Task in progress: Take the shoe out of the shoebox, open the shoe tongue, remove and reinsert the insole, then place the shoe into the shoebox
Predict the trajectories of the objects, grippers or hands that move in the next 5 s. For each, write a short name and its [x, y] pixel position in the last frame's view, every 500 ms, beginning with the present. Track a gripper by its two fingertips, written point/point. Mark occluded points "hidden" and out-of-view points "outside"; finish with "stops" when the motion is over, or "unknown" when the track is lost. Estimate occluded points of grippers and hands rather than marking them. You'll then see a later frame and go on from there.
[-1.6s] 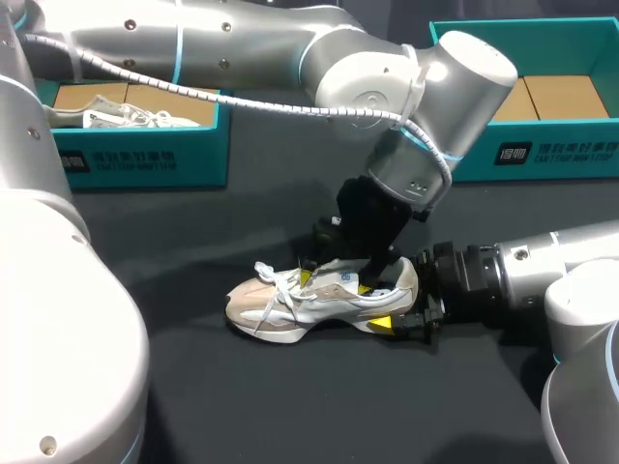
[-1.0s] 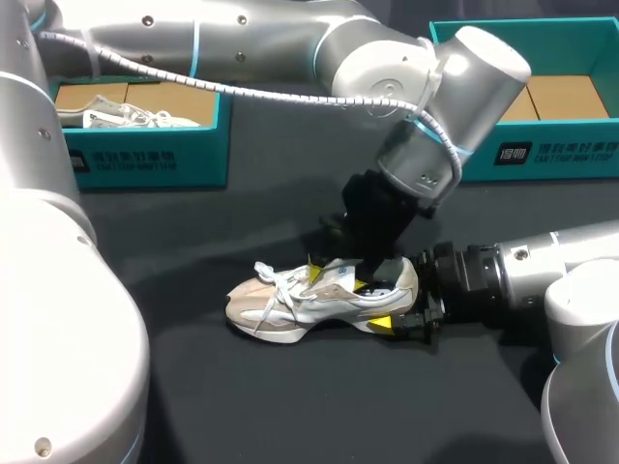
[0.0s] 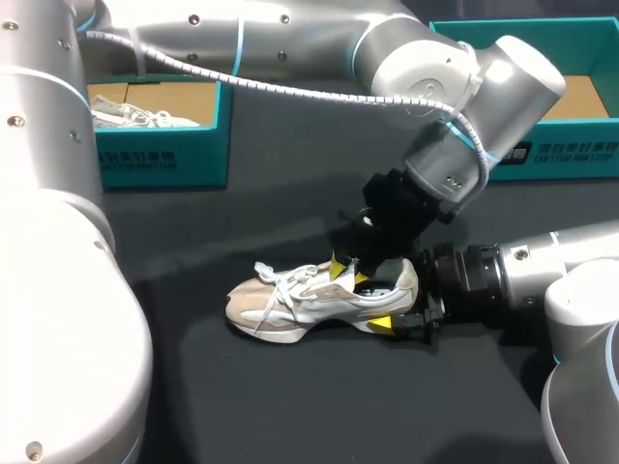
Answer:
robot's left gripper: [332, 278]/[344, 283] [326, 275]/[328, 276] [291, 266]/[293, 267] [261, 277]/[263, 278] [242, 289]/[245, 290] [213, 289]/[244, 295] [228, 260]/[262, 268] [260, 223]/[290, 237] [305, 225]/[306, 226] [322, 229]/[322, 229] [330, 239]/[330, 239]

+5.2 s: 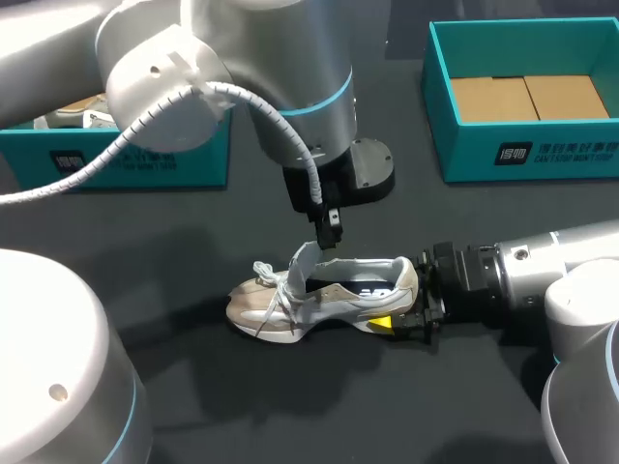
robot's left gripper: [331, 240]/[331, 240] [362, 264]/[362, 264] [365, 272]/[365, 273] [369, 285]/[369, 286] [359, 293]/[359, 293] [339, 308]/[339, 308] [338, 307]/[337, 317] [346, 300]/[345, 320] [345, 293]/[346, 308] [346, 295]/[347, 298] [338, 288]/[338, 289]

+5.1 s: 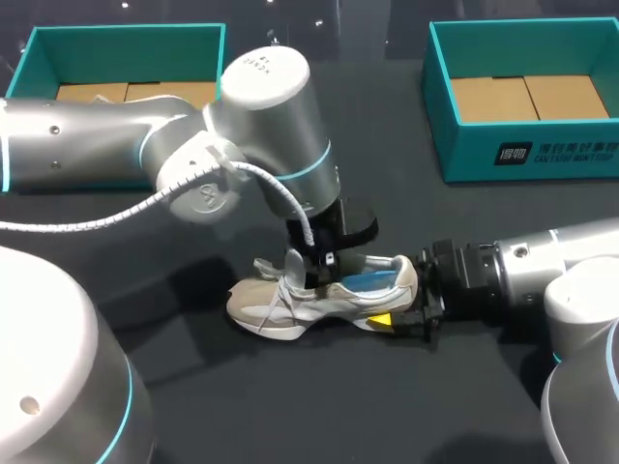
blue and black insole: [323, 294] [323, 288] [323, 284] [330, 282] [337, 280] [340, 279] [341, 278] [350, 271] [364, 257] [378, 241] [399, 202]
robot's left gripper: [336, 286]/[336, 287] [328, 279]/[328, 280] [342, 274]/[342, 276] [365, 266]/[365, 267] [369, 256]/[374, 280] [367, 258]/[371, 282] [368, 260]/[372, 282] [383, 267]/[383, 269] [401, 257]/[401, 260] [402, 240]/[402, 242] [429, 202]/[429, 205]

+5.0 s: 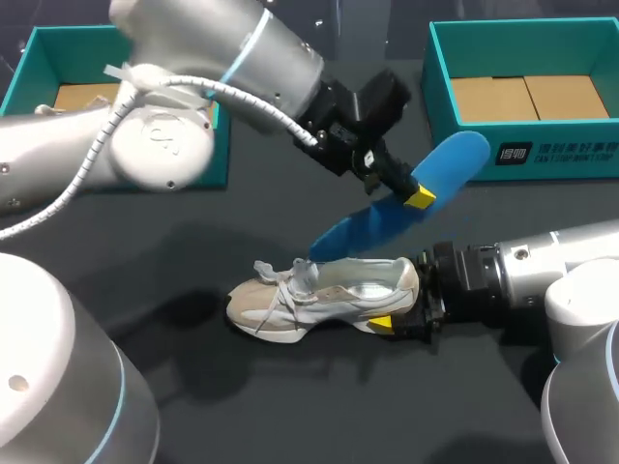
blue and black insole: [399, 202] [369, 180] [350, 171] [334, 180] [319, 192] [309, 202] stops
robot's left gripper: [429, 202]/[429, 205] [396, 169]/[397, 171] [383, 148]/[384, 150] [357, 162]/[358, 163] [344, 177]/[344, 179] [333, 186]/[334, 188] stops
robot's right gripper: [369, 324]/[367, 284] [369, 324]/[367, 284] [369, 324]/[367, 284] [369, 324]/[367, 284] [369, 324]/[367, 284] [369, 324]/[367, 284] [369, 324]/[367, 284] [379, 329]/[375, 286] [402, 326]/[399, 285] [401, 319]/[406, 280] [396, 316]/[399, 272]

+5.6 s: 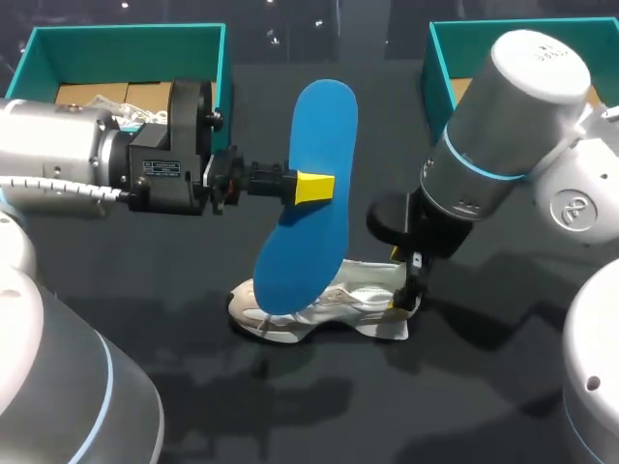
white and beige sneaker: [325, 301] [325, 301] [325, 301] [325, 301] [325, 301] [325, 298] [325, 291] [326, 282] [331, 270] [335, 265] [343, 267]
robot's right gripper: [393, 312]/[396, 267] [388, 307]/[390, 261] [375, 284]/[375, 239] [360, 285]/[360, 246] [359, 287]/[358, 261] [354, 283]/[354, 269] [353, 282]/[353, 280] [356, 272]/[356, 270] [366, 271]/[368, 269] [363, 268]/[365, 266] [369, 275]/[372, 275]

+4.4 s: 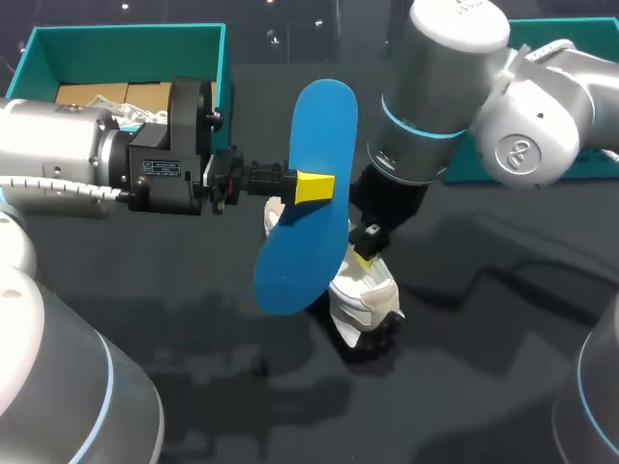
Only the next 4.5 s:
white and beige sneaker: [334, 265] [342, 266] [345, 270] [347, 274] [348, 278] stops
robot's right gripper: [362, 266]/[364, 265] [368, 274]/[371, 273] [375, 280]/[378, 279] [374, 285]/[376, 285] [373, 290]/[375, 290] [363, 292]/[376, 291] [337, 277]/[380, 278] [356, 268]/[400, 271] [360, 233]/[397, 248] [365, 215]/[396, 235]

